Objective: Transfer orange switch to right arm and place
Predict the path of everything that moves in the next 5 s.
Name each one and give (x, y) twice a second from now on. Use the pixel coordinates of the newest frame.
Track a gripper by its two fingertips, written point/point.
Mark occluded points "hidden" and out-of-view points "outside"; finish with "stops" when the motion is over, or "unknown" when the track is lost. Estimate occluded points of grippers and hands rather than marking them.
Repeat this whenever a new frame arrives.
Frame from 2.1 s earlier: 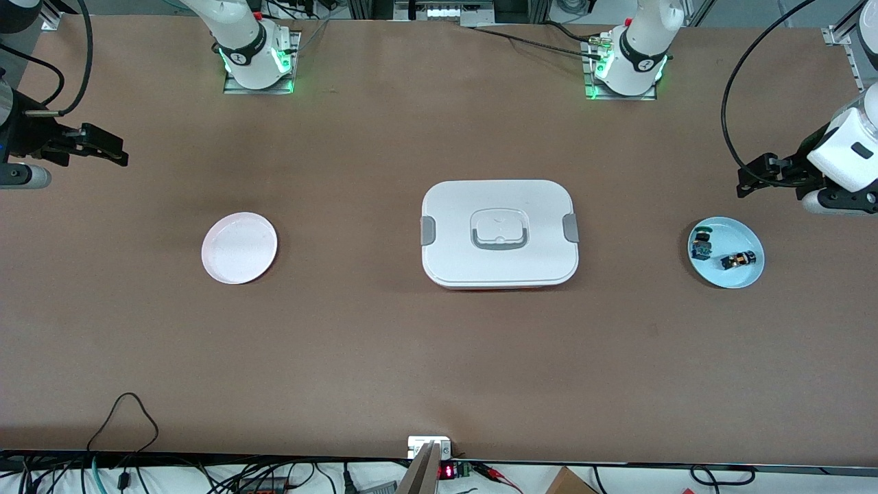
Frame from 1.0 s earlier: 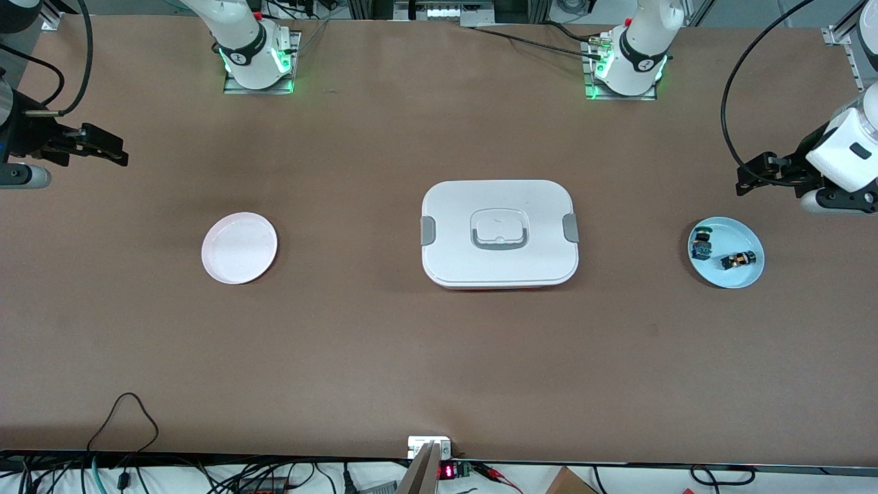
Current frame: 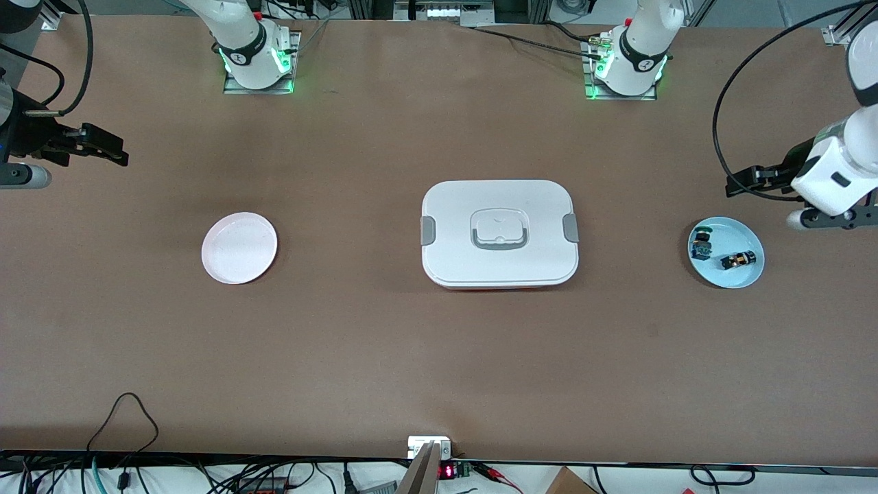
orange and black switch: (738, 259) (738, 259) (738, 259) (738, 259) (738, 259) (738, 259) (738, 259) (738, 259) (738, 259) (751, 252) (744, 233)
robot's left gripper: (728, 192)/(779, 189) (750, 211)/(795, 202) (755, 254)/(792, 242) (740, 267)/(775, 256) (732, 265)/(765, 255) (732, 263)/(765, 254) (727, 263)/(760, 254) (724, 266)/(754, 258) (726, 266)/(750, 260) (742, 264)/(768, 258) (748, 234)/(779, 231)

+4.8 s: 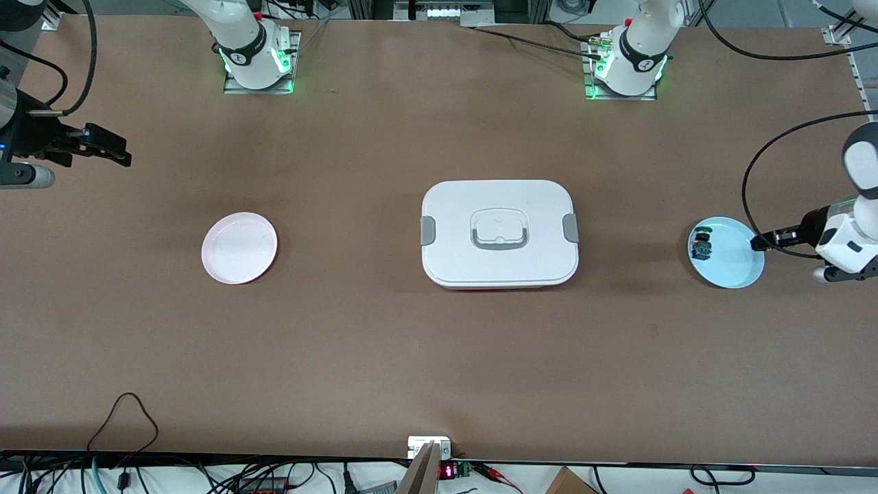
orange and black switch: (763, 242) (714, 219) (637, 205) (564, 203) (495, 185) (435, 175) (411, 172) stops
robot's left gripper: (753, 245)/(783, 241) (708, 220)/(736, 222) (620, 198)/(642, 213) (554, 187)/(558, 221) (489, 162)/(485, 204) (419, 150)/(418, 193) (398, 151)/(400, 193) stops
robot's right gripper: (72, 160)/(126, 160) (85, 166)/(136, 165) (131, 168)/(171, 162) (210, 186)/(238, 173) (315, 180)/(326, 169) (351, 174)/(347, 172) (393, 158)/(393, 150) (401, 163)/(395, 154) (407, 161)/(400, 150) stops

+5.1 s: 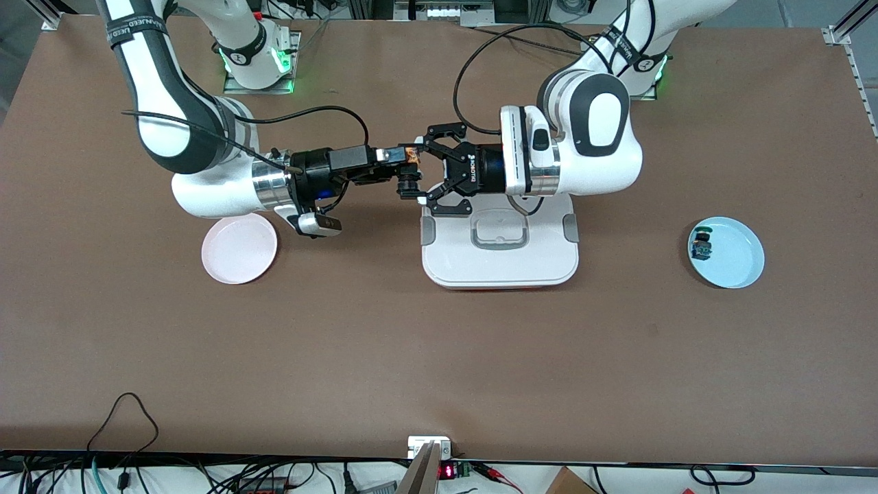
orange and black switch: (407, 172) (407, 173) (406, 173) (398, 179) (374, 191) (328, 192) (278, 199) (228, 207) (212, 219) (218, 234) (227, 239)
robot's left gripper: (398, 151)/(399, 193) (398, 152)/(400, 195) (400, 148)/(403, 199) (405, 143)/(407, 201) (458, 147)/(453, 206) (485, 131)/(478, 188) (535, 112)/(540, 162) (580, 114)/(608, 150) (622, 147)/(668, 168) (683, 188)/(740, 201) (732, 185)/(787, 179)
robot's right gripper: (413, 163)/(406, 152) (418, 160)/(415, 155) (418, 161)/(415, 155) (411, 167)/(408, 162) (384, 181)/(383, 175) (333, 183)/(335, 173) (283, 189)/(288, 177) (213, 201)/(217, 187) (199, 226)/(203, 213) (207, 242)/(209, 229) (216, 246)/(219, 234)

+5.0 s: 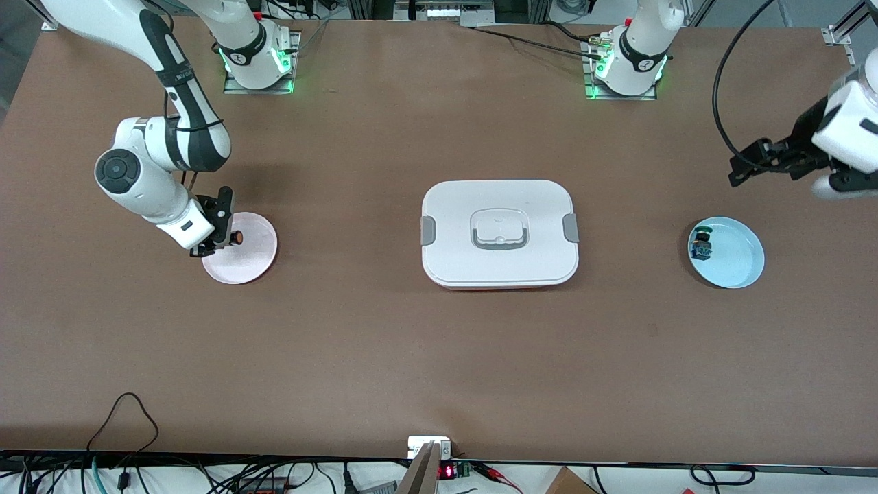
robot's right gripper: (217, 246)/(219, 234) (229, 250)/(230, 238) (232, 251)/(234, 240) (227, 259)/(232, 228) (208, 255)/(214, 219) (183, 252)/(195, 210) (168, 234)/(201, 198) (171, 209)/(215, 190) (134, 201)/(180, 191) (70, 183)/(118, 186) (67, 172)/(122, 172)

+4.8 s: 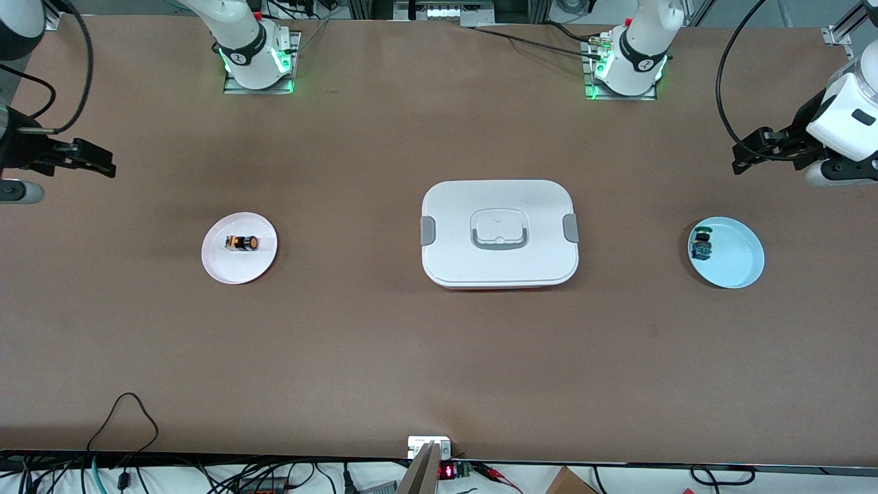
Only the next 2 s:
robot's right gripper: (54, 169)/(110, 171) (74, 180)/(126, 180) (69, 174)/(121, 177) (54, 169)/(108, 170) (54, 168)/(110, 168)

